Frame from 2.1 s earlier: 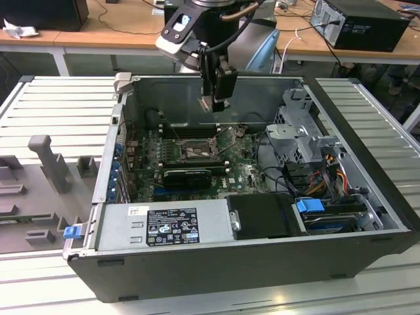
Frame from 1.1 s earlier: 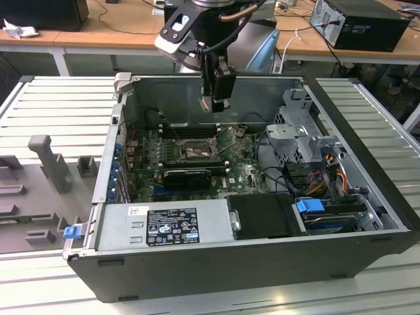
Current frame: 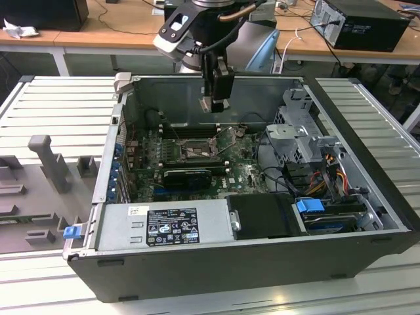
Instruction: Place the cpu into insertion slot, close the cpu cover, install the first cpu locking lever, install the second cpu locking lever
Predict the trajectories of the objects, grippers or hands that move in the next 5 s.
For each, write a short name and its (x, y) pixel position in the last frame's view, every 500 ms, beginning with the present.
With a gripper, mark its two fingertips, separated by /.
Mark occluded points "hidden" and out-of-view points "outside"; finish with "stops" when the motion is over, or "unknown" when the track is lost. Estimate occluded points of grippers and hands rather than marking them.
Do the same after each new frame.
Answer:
silver cpu chip: (215, 104) (215, 104) (215, 105) (215, 107) (215, 109) (215, 112) (214, 113) (214, 114) (214, 115) stops
gripper: (216, 112)/(211, 98) (216, 112)/(211, 98) (215, 113)/(212, 99) (215, 115)/(212, 101) (214, 118)/(212, 104) (214, 120)/(212, 106) (214, 121)/(212, 107) (214, 122)/(212, 108) (214, 124)/(212, 109) stops

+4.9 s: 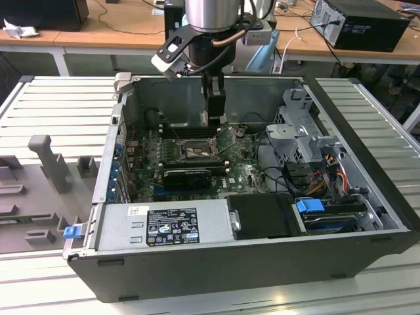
silver cpu chip: (214, 117) (214, 120) (213, 122) (213, 123) (213, 124) (213, 125) (213, 126) stops
gripper: (213, 127)/(211, 112) (213, 129)/(211, 114) (213, 131)/(211, 117) (213, 132)/(211, 118) (213, 133)/(211, 118) (213, 134)/(211, 119) (212, 134)/(211, 120) stops

